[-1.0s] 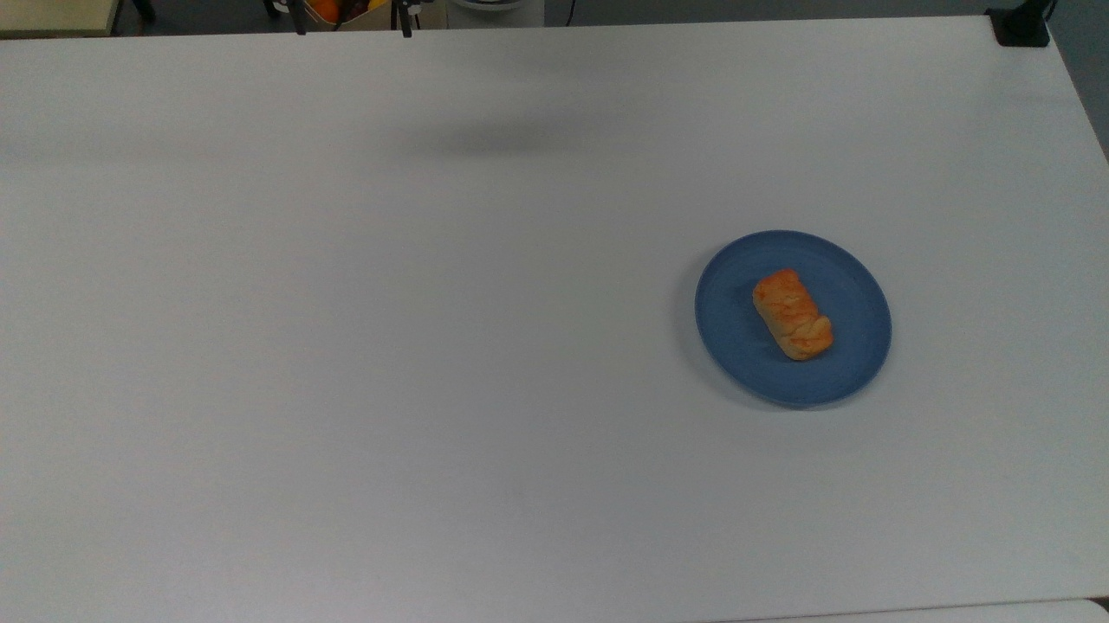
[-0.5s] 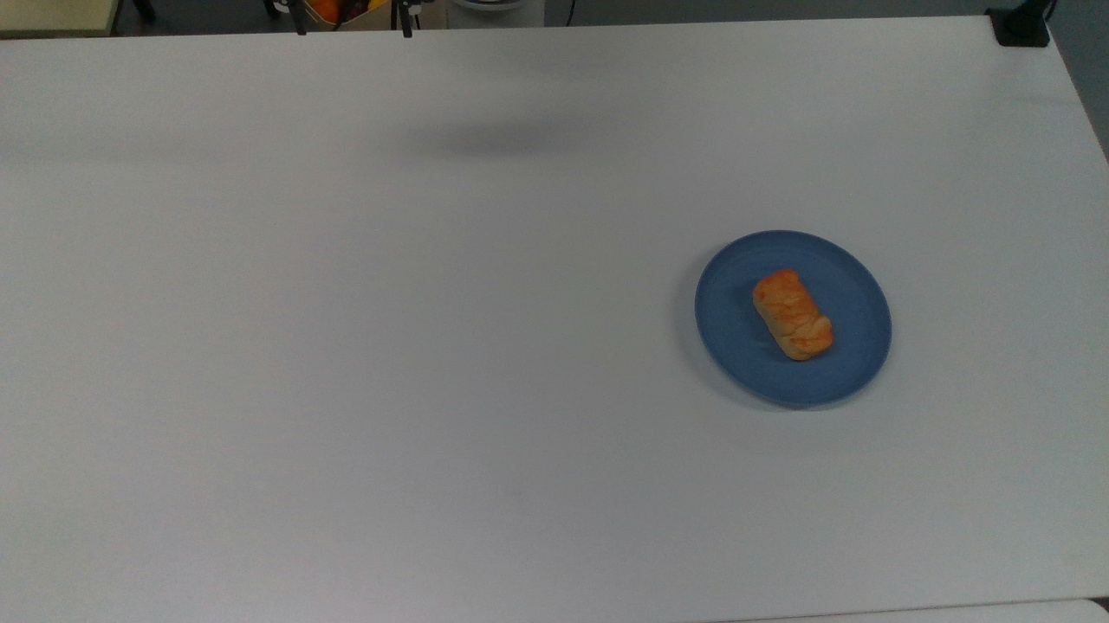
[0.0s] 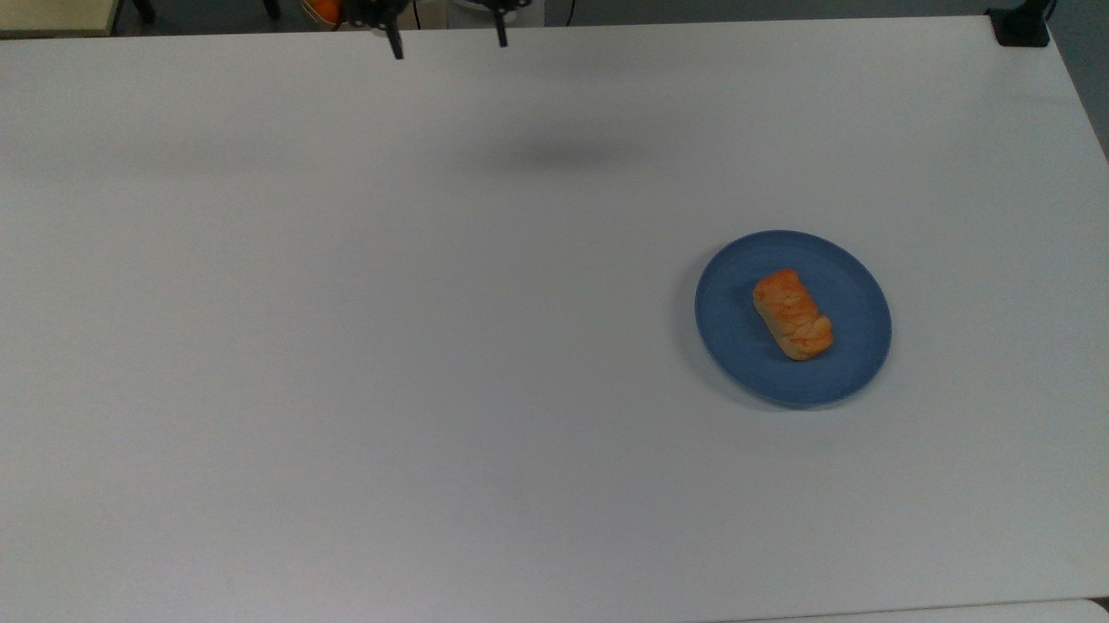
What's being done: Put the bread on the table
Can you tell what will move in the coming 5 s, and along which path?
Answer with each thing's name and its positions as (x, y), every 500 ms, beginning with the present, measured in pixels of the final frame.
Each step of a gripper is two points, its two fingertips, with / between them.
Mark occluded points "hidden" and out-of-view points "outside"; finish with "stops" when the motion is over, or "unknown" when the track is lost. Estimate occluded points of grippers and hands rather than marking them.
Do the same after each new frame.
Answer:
golden bread pastry: (794, 315) (794, 315) (794, 315) (794, 315) (794, 315) (795, 316) (795, 315) (663, 338) (442, 353) (281, 352) (189, 354)
gripper: (406, 53)/(501, 43) (602, 124)/(693, 109) (702, 202)/(785, 192) (755, 268)/(828, 253) (751, 303)/(816, 286) (766, 304)/(802, 295) (794, 298)/(801, 297) (660, 311)/(669, 310) (439, 336)/(448, 336) (275, 330)/(284, 331) (177, 324)/(187, 326)

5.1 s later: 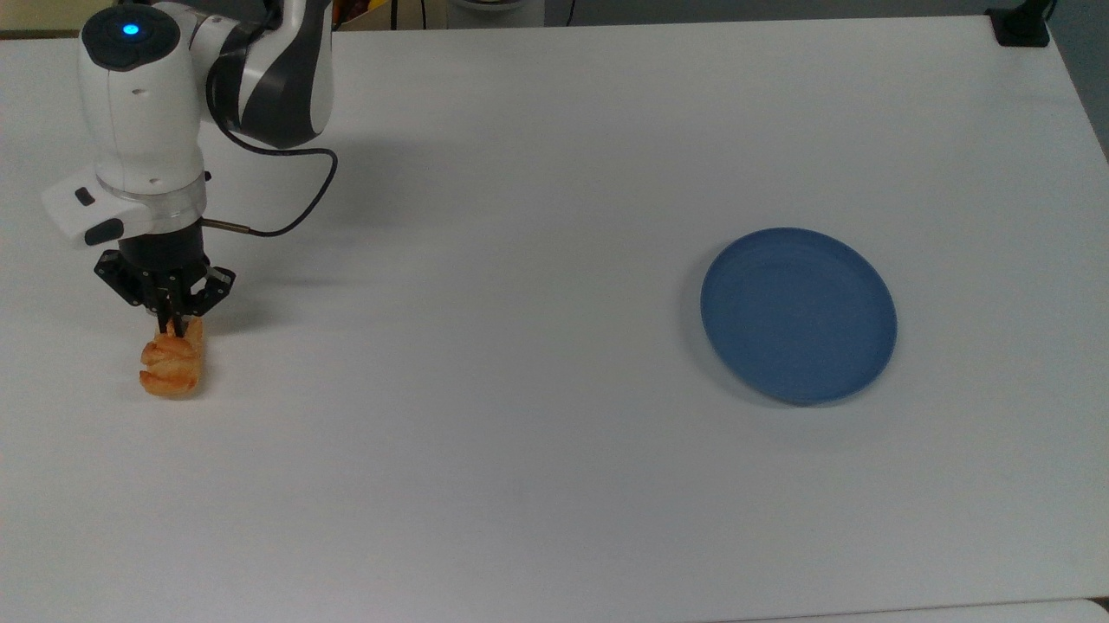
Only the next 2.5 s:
gripper: (166, 328)/(178, 330) (148, 336)/(202, 344) (144, 301)/(233, 314) (309, 185)/(404, 197) (407, 70)/(502, 75) (373, 39)/(464, 48)

